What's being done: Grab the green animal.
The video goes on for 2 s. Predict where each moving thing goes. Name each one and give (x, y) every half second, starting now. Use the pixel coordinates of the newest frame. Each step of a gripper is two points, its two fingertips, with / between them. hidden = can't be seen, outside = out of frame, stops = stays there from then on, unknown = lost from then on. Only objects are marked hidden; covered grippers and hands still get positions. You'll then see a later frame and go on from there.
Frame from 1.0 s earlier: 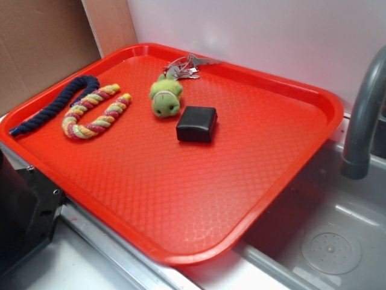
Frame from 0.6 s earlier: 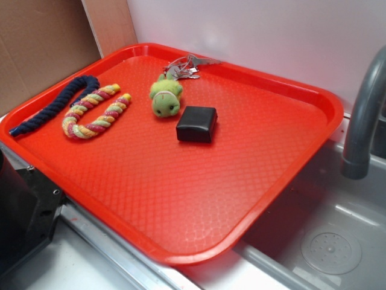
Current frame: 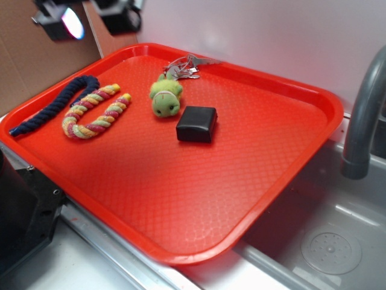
green plush animal: (166, 97) (167, 97) (172, 97) (147, 98) (119, 50)
robot's right gripper: (77, 23)/(124, 17) (126, 75)/(170, 73) (140, 95)/(183, 92) (137, 106)/(167, 104) (111, 59)/(139, 64)

